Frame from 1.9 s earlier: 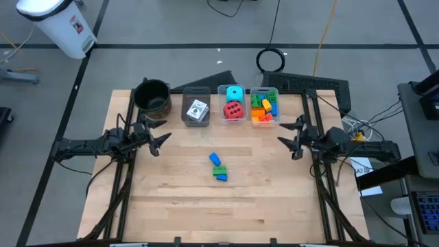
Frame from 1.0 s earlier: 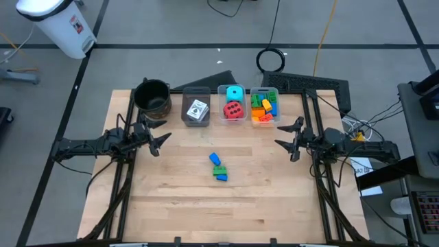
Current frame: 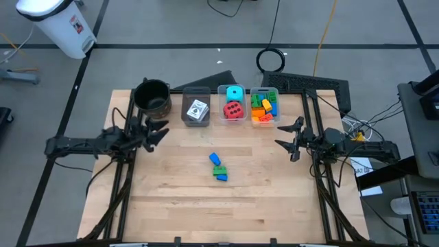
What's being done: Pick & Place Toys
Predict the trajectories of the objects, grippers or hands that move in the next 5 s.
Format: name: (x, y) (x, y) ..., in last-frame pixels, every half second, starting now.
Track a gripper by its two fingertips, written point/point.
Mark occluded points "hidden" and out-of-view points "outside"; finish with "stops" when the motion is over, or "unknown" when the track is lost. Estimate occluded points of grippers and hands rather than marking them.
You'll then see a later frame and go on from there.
blue rounded toy block: (215, 159) (215, 159) (215, 159) (216, 158) (217, 152) (218, 151) (222, 145) (224, 148) (226, 151) (227, 155) (227, 156)
robot's left gripper: (169, 121)/(169, 129) (183, 141)/(182, 151) (205, 152)/(206, 165) (218, 148)/(217, 161) (216, 146)/(217, 158) (217, 148)/(218, 154) (222, 143)/(223, 148) (222, 143)/(223, 148) (226, 148)/(227, 154) (227, 153)/(227, 159) (227, 154)/(227, 160)
robot's right gripper: (275, 141)/(277, 131) (275, 141)/(277, 131) (275, 141)/(277, 131) (275, 141)/(277, 131) (275, 141)/(277, 131) (275, 141)/(277, 131) (278, 140)/(279, 130) (278, 139)/(277, 131) (262, 152)/(262, 141) (234, 161)/(236, 146) (227, 160)/(228, 149)

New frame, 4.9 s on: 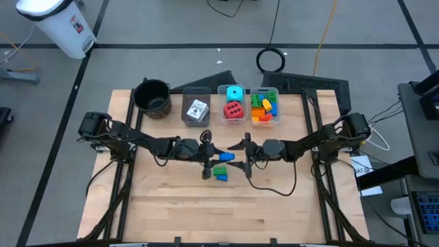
blue rounded toy block: (227, 156) (226, 156) (236, 145) (258, 112) (271, 96) (263, 95) stops
robot's left gripper: (227, 154)/(227, 160) (226, 154)/(227, 160) (226, 149)/(227, 157) (227, 148)/(228, 156) (227, 146)/(228, 155) (227, 146)/(228, 155) (220, 155)/(220, 163) (214, 164)/(214, 172) (215, 160)/(216, 172) (217, 165)/(216, 178) (217, 165)/(219, 176)
robot's right gripper: (227, 161)/(228, 149) (227, 157)/(228, 154) (233, 150)/(233, 147) (257, 114)/(259, 112) (270, 97)/(273, 96) (261, 100)/(267, 96) (252, 114)/(256, 103) (251, 150)/(250, 138) stops

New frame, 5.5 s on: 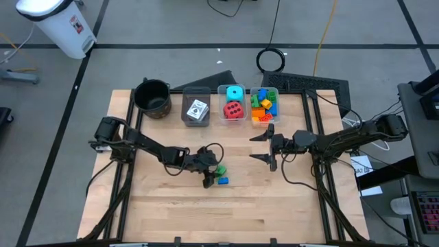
green toy block: (219, 172) (217, 168) (215, 165) (215, 163) (218, 162) (223, 161) (227, 161) (227, 161) (237, 153) (252, 133) (268, 104)
robot's left gripper: (218, 164)/(221, 175) (213, 155)/(217, 166) (212, 161)/(216, 172) (213, 157)/(215, 169) (216, 157)/(216, 164) (226, 156)/(226, 164) (226, 157)/(227, 164) (227, 157)/(228, 165) (227, 155)/(229, 167) stops
robot's right gripper: (251, 152)/(251, 139) (251, 152)/(251, 139) (251, 152)/(251, 139) (251, 152)/(251, 139) (251, 153)/(251, 139) (242, 162)/(242, 148) (228, 169)/(227, 154) (228, 164)/(227, 158) (233, 162)/(233, 156) (250, 132)/(253, 126) (274, 98)/(279, 96)

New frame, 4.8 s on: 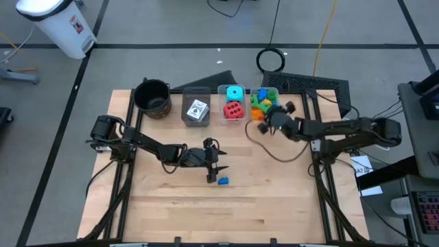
green toy block: (265, 109) (272, 97) stops
small blue sloped toy block: (223, 181) (223, 181) (223, 181) (223, 181) (223, 181) (223, 181) (226, 174) (228, 163) (227, 162) (231, 156) (249, 132)
robot's left gripper: (227, 153)/(229, 166) (227, 153)/(229, 166) (227, 153)/(229, 166) (221, 173)/(219, 185) (219, 174)/(219, 186) (224, 173)/(224, 185) (225, 174)/(225, 176) (228, 161)/(229, 163) (227, 161)/(227, 164) (227, 160)/(228, 164) (227, 158)/(228, 166)
robot's right gripper: (263, 111)/(268, 107) (271, 98)/(276, 96) (261, 102)/(271, 95) (254, 120)/(260, 108) (252, 128)/(258, 114) (251, 132)/(256, 118) (255, 159)/(254, 144) (241, 167)/(241, 151) (228, 165)/(228, 152) (230, 160)/(230, 158) (248, 129)/(248, 129)

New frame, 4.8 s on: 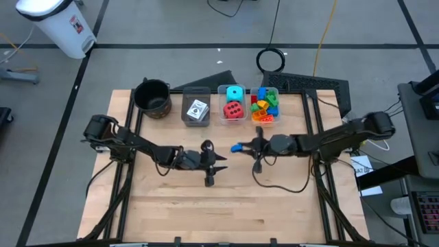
small blue sloped toy block: (237, 148) (267, 108) stops
robot's left gripper: (227, 159)/(228, 166) (227, 158)/(228, 166) (227, 158)/(228, 166) (209, 146)/(209, 155) (170, 132)/(170, 140) (171, 132)/(173, 140) (167, 131)/(169, 138) (169, 133)/(171, 141) stops
robot's right gripper: (238, 149)/(238, 149) (267, 110)/(267, 110) (270, 111)/(271, 110) (264, 121)/(267, 114) (306, 162)/(295, 151) (297, 145)/(291, 133) (279, 135)/(278, 124) (273, 139)/(276, 128) (273, 148)/(275, 137) stops

